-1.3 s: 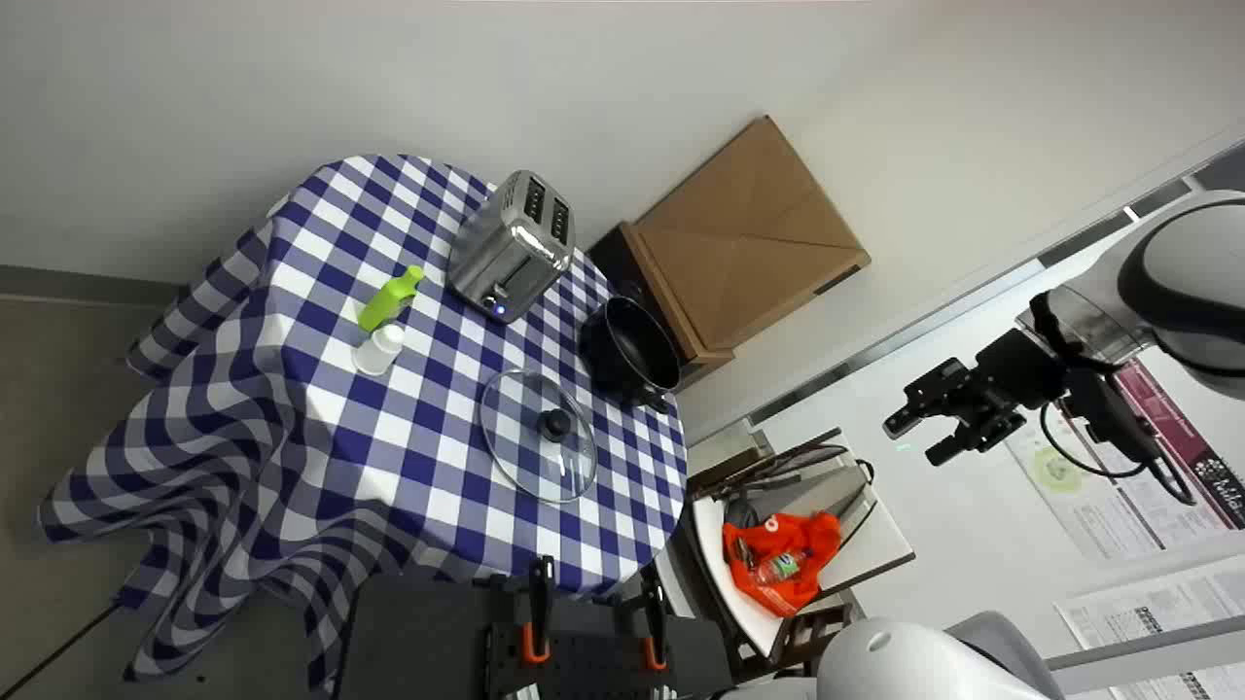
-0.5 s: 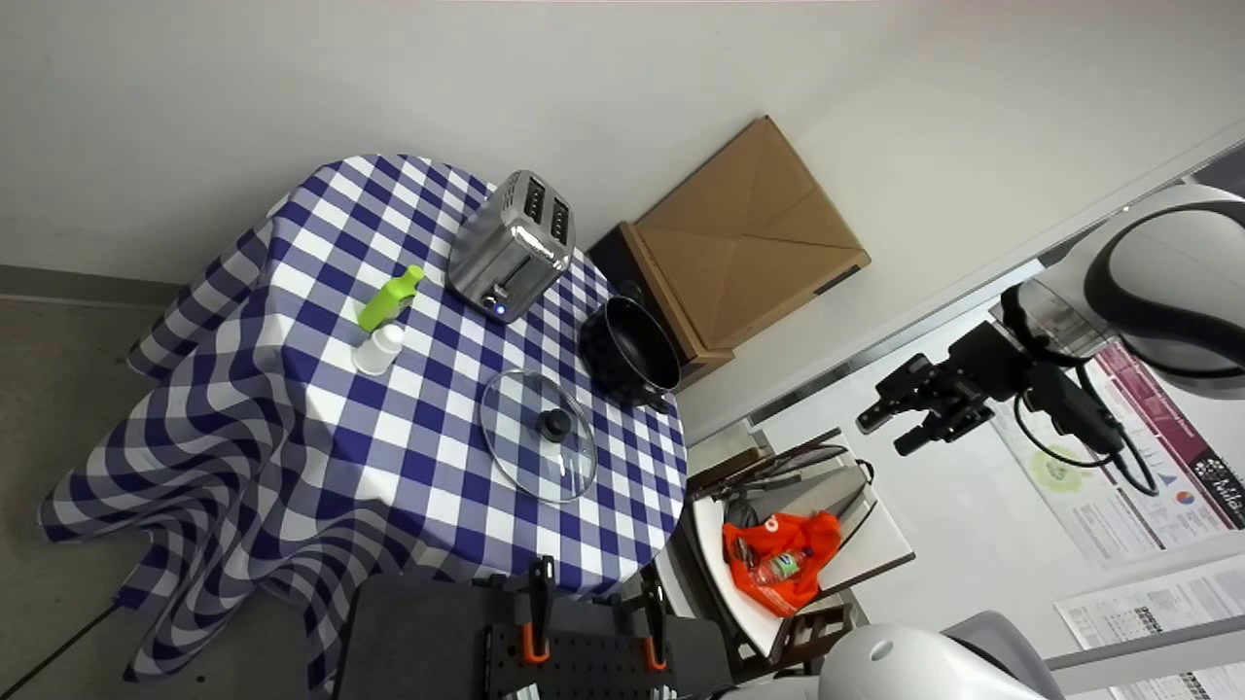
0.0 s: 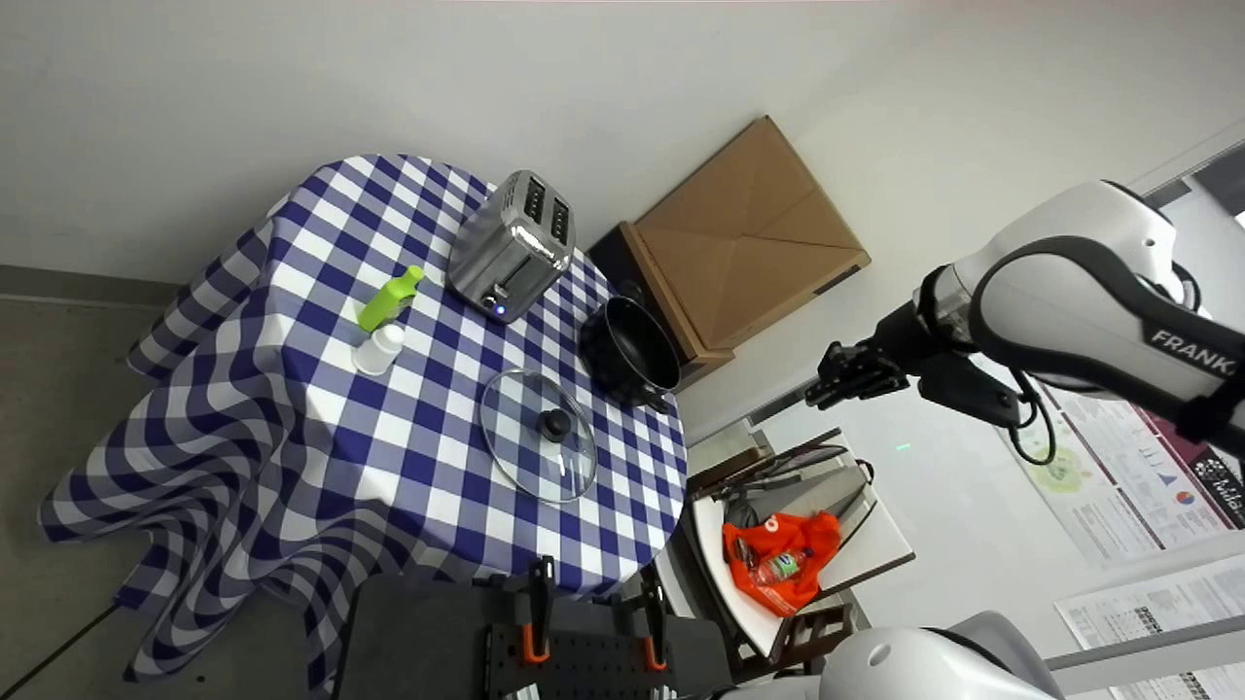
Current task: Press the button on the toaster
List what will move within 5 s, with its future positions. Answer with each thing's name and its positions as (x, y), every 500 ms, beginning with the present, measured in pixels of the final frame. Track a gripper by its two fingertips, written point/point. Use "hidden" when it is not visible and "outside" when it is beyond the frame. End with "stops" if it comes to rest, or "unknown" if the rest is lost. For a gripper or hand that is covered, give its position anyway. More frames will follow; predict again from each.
gripper: (820, 402)/(808, 398) (757, 379)/(756, 379) (679, 365)/(679, 365) (638, 357)/(637, 357) (636, 355)/(635, 355) (606, 325)/(605, 325) (554, 303)/(553, 303) (522, 319)/(521, 320) (501, 323)/(500, 324) (490, 316)/(489, 316) (490, 314)/(489, 315)

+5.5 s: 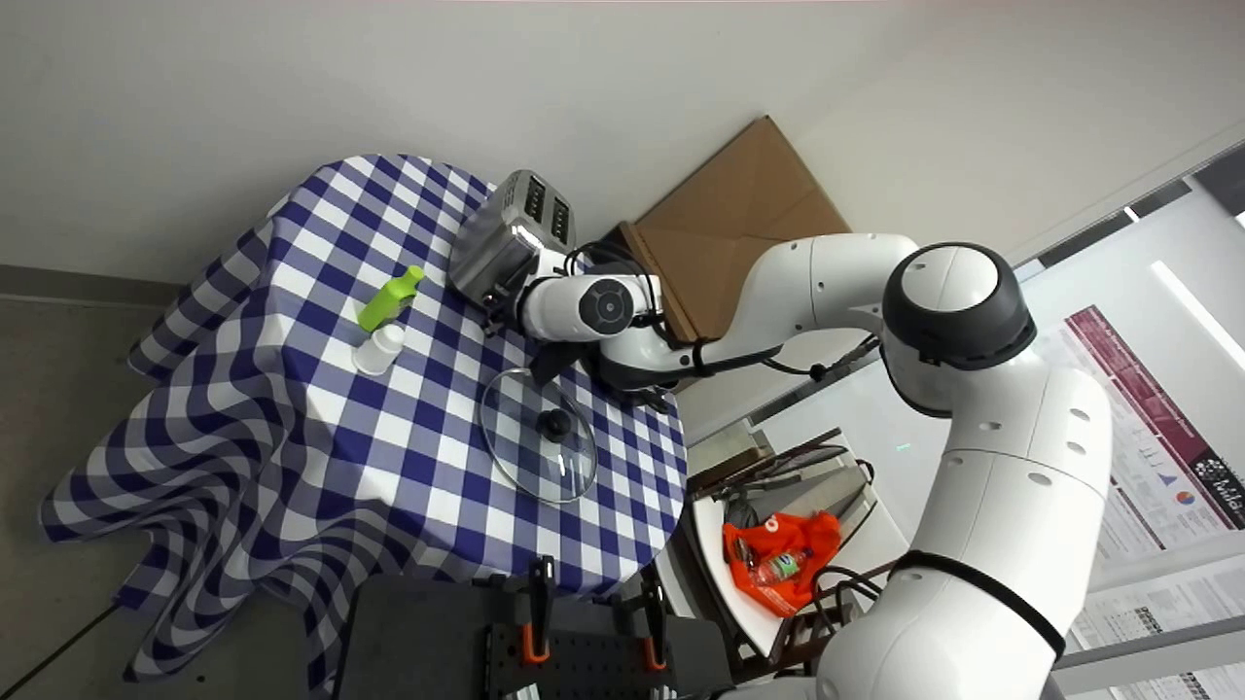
gripper: (491, 313)/(491, 313) (494, 315)/(494, 316) (490, 325)/(489, 325) (491, 324)/(490, 324) (494, 305)/(493, 306) (492, 313)/(492, 313) (492, 331)/(492, 331) (483, 337)/(483, 337) (488, 322)/(487, 322) (493, 286)/(493, 286) (485, 313)/(484, 313)

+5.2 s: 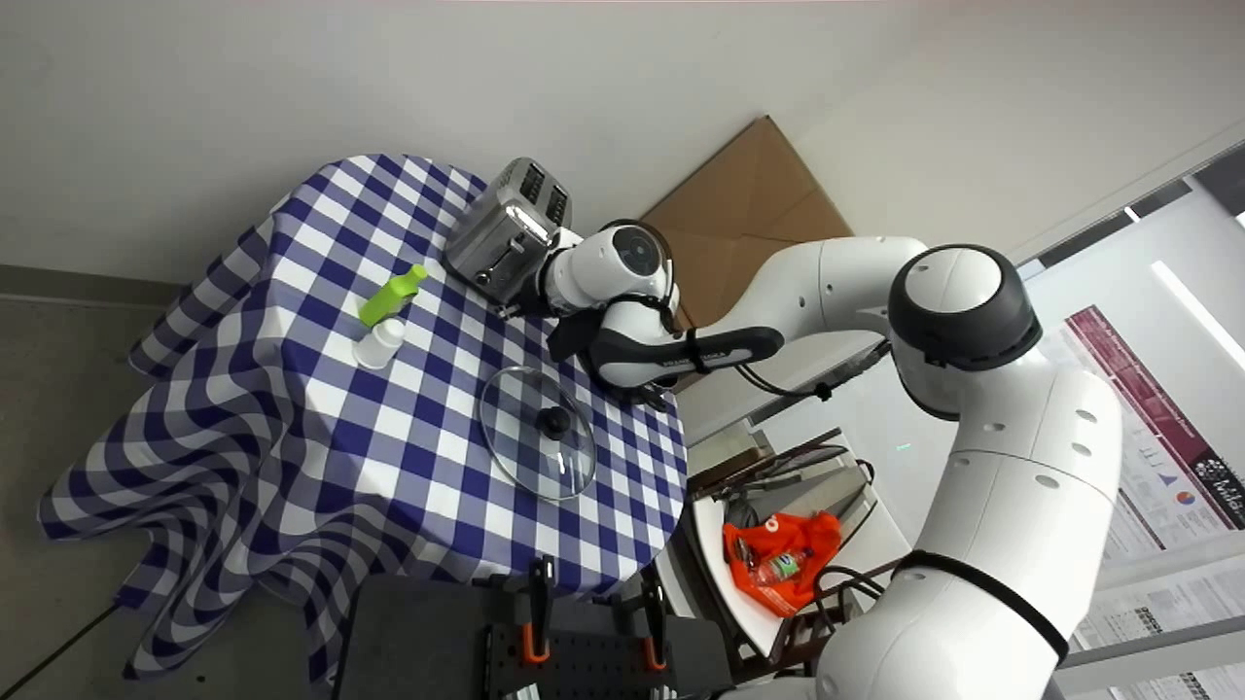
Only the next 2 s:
gripper: (500, 314)/(500, 314) (569, 290)/(568, 289) (598, 272)/(594, 267) (602, 288)/(588, 256) (653, 328)/(622, 293)

